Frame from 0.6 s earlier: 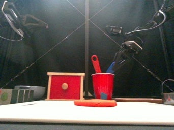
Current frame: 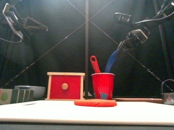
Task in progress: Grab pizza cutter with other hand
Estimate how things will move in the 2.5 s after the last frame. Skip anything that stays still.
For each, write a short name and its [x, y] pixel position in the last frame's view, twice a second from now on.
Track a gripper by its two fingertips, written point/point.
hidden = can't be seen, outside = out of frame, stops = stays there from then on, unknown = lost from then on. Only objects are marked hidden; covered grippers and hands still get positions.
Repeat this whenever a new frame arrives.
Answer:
pizza cutter with blue handle and red wheel: [109, 67] [111, 56] [111, 45] [108, 44] [101, 55] [85, 64]
left gripper: [48, 28]/[47, 31] [48, 31]/[48, 34] [49, 32]/[48, 35] [50, 30]/[50, 33] [55, 30]/[55, 35] [66, 36]/[68, 44]
right gripper: [117, 55]/[115, 53] [122, 45]/[121, 43] [125, 36]/[125, 34] [124, 34]/[124, 32] [117, 43]/[117, 41] [101, 50]/[102, 48]

